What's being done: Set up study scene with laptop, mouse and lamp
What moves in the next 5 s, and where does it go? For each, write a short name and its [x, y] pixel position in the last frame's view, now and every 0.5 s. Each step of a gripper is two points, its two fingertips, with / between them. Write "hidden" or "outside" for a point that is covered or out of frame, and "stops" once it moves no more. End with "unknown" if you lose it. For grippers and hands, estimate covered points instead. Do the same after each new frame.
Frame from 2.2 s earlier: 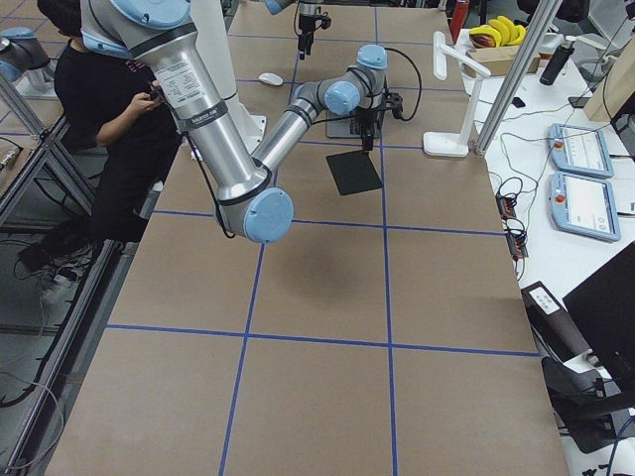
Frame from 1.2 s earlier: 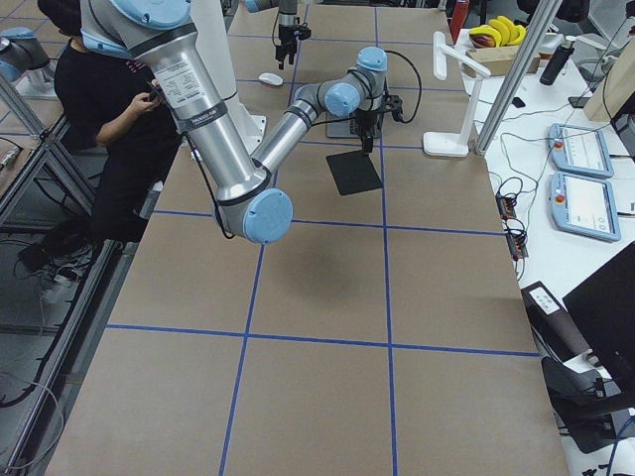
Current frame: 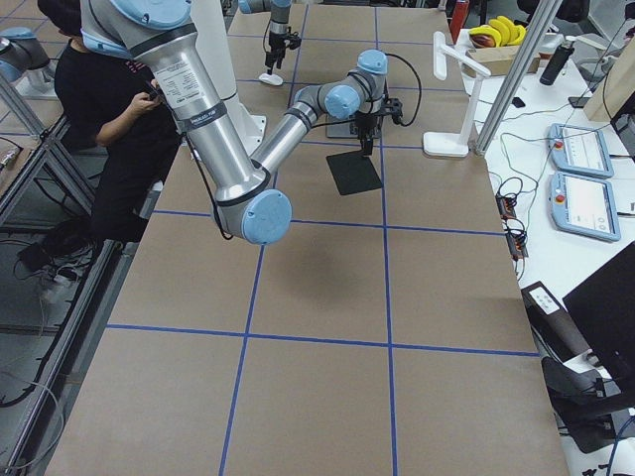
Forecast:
robot's left gripper: [276, 69]/[267, 74] [274, 71]/[266, 77] [273, 73]/[265, 78] [270, 74]/[264, 79] [268, 75]/[261, 80] stops

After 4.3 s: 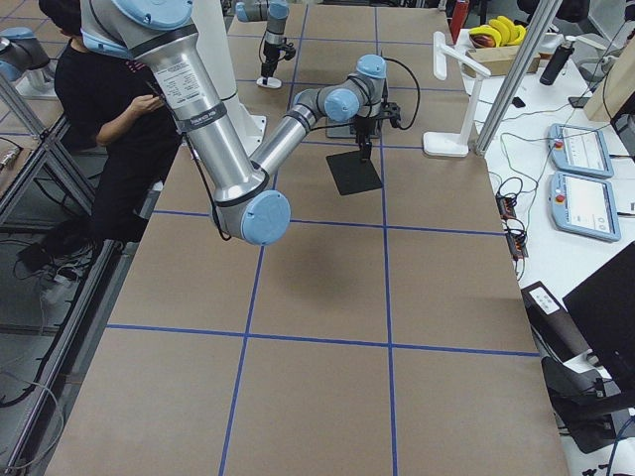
white computer mouse: [269, 82] [268, 81] [268, 79] [274, 80] [284, 83] [293, 85] hidden hidden hidden hidden hidden
robot's left gripper: [267, 79]/[262, 83] [268, 79]/[263, 83] [267, 78]/[263, 82] [267, 75]/[263, 77] [279, 74]/[275, 76] [292, 85]/[289, 86] [302, 90]/[299, 92] [316, 94]/[314, 96] [329, 100]/[327, 103] [335, 111]/[334, 114] [342, 122]/[342, 126]

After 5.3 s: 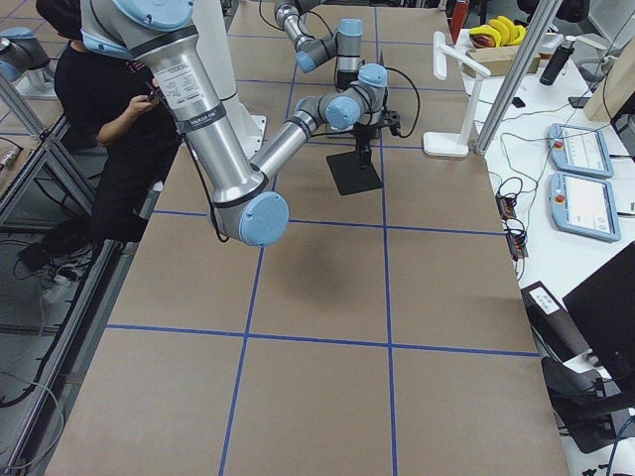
robot's left gripper: [347, 129]/[347, 133] [351, 136]/[352, 141] [353, 141]/[354, 146] [354, 142]/[355, 148] [353, 142]/[355, 149] [353, 140]/[355, 148] [346, 127]/[346, 134] [345, 95]/[343, 100] [353, 60]/[347, 65] [357, 37]/[351, 43] [372, 13]/[367, 21]
robot's right gripper: [358, 151]/[362, 169] [358, 150]/[362, 169] [358, 151]/[362, 169] [358, 151]/[362, 169] [358, 151]/[362, 169] [358, 151]/[362, 169] [359, 150]/[363, 169] [360, 149]/[365, 168] [368, 147]/[372, 167] [375, 149]/[379, 169] [404, 179]/[407, 204]

